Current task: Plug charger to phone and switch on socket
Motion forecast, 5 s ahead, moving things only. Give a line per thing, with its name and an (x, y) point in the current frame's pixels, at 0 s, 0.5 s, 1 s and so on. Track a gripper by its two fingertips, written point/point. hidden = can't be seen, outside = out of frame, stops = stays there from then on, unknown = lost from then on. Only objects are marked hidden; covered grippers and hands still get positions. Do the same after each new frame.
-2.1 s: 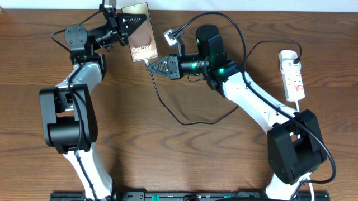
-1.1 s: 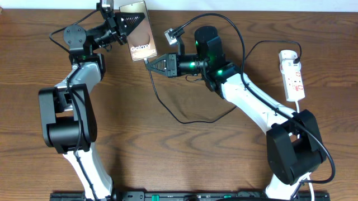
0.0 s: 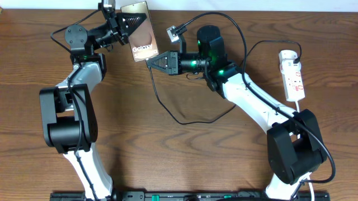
Galaxy smartphone: (140, 31) (142, 36) (142, 36) (142, 36) (142, 34) (143, 35) (144, 36) (145, 46) (148, 56) (156, 64) (161, 78)
black charger cable: (228, 112) (227, 113) (227, 113) (227, 113) (227, 113) (228, 113) (228, 113) (230, 112) (232, 112) (241, 115) (247, 120)
robot's left gripper: (145, 17)/(145, 17) (149, 22)/(149, 22) (148, 22)/(148, 21) (148, 21)/(148, 21) (148, 20)/(148, 20) (148, 20)/(148, 20) (150, 22)/(150, 22) (148, 30)/(148, 30) (156, 45)/(156, 45) (163, 56)/(163, 55) (164, 70)/(164, 69)
robot's right gripper: (150, 62)/(150, 62) (152, 64)/(156, 63) (143, 78)/(148, 76) (145, 77)/(145, 77) (147, 74)/(147, 74) (148, 73)/(148, 73) (148, 71)/(151, 70) (163, 59)/(168, 58) (180, 69)/(188, 70) (185, 76)/(194, 76) (187, 76)/(197, 76)

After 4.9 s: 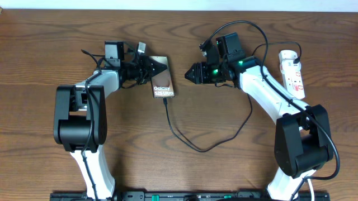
Galaxy smartphone: (162, 77) (157, 84) (156, 87) stops
robot's left gripper: (165, 68)/(165, 68) (159, 76)/(160, 76) (157, 80)/(159, 78) (155, 80)/(163, 75) (144, 79)/(155, 74) (129, 80)/(142, 75) (106, 63)/(124, 57) (105, 74)/(128, 65) stops
robot's right gripper: (186, 76)/(196, 76) (188, 75)/(199, 75) (189, 76)/(200, 75) (190, 76)/(200, 76) (190, 76)/(200, 76) (191, 76)/(201, 75) (243, 61)/(256, 63) (305, 68)/(320, 77) (317, 78)/(330, 87) (311, 78)/(324, 85) (304, 75)/(318, 81)

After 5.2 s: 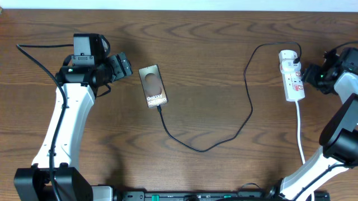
robot's right gripper: (303, 73)/(317, 80) (300, 72)/(315, 78) (300, 73)/(314, 81) (298, 74)/(312, 83) (297, 77)/(310, 86) (321, 64)/(340, 73) (305, 85)/(339, 93) (299, 111)/(336, 119) (300, 101)/(340, 105) (287, 99)/(327, 101) (278, 106)/(312, 111)

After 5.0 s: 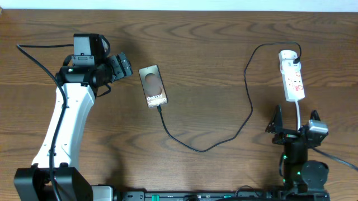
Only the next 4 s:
robot's left gripper: (104, 74)/(128, 65) (104, 74)/(128, 65) (104, 74)/(128, 65) (104, 74)/(128, 65) (84, 85)/(111, 75) (86, 108)/(115, 105) (89, 115)/(118, 114) stops
robot's right gripper: (278, 106)/(312, 111) (268, 112)/(299, 116) stops

